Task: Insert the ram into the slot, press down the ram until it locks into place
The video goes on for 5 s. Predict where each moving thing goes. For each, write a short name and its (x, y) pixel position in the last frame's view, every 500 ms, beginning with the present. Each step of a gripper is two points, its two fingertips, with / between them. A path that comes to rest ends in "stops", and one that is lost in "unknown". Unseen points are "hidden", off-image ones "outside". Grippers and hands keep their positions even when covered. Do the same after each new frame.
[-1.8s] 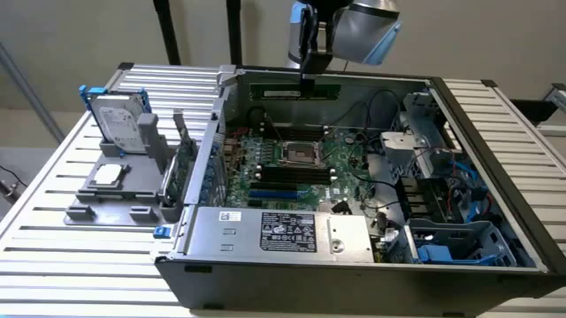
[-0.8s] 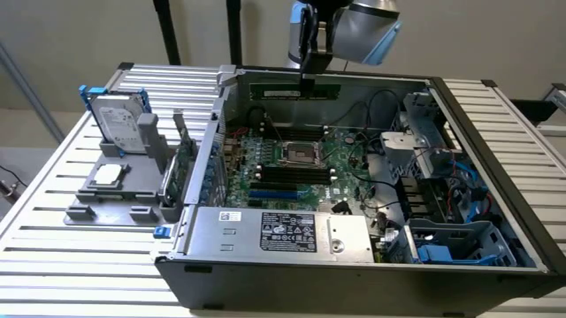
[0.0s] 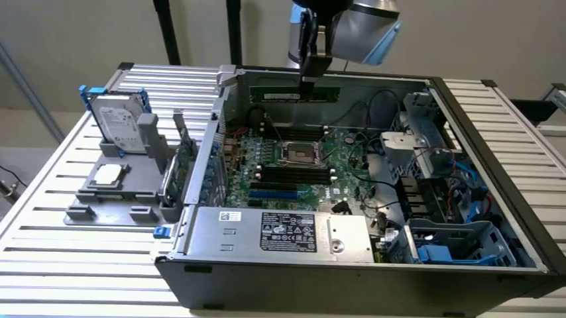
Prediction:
green RAM stick: (294, 95) (297, 99) (299, 104) (300, 109) (302, 113) (303, 117) (303, 121) (302, 125) (302, 129) (301, 133) (301, 138)
gripper: (311, 83)/(311, 84) (312, 88)/(312, 89) (314, 92)/(314, 93) (314, 97)/(314, 98) (316, 102)/(316, 103) (316, 106)/(316, 107) (316, 110)/(316, 111) (315, 114)/(315, 115) (314, 118)/(314, 119) (313, 122)/(313, 123) (312, 126)/(312, 127)

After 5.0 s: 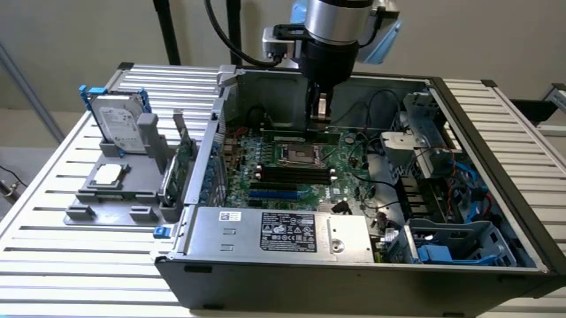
green RAM stick: (301, 138) (300, 142) (300, 145) (300, 148) (300, 151) (299, 157) (299, 160) (299, 163) (298, 165) stops
gripper: (312, 126)/(312, 127) (311, 130)/(311, 131) (310, 134)/(310, 134) (310, 137)/(310, 138) (310, 140)/(310, 141) (309, 144)/(309, 145) (308, 149)/(308, 149) (308, 150)/(308, 150) (307, 151)/(308, 152) stops

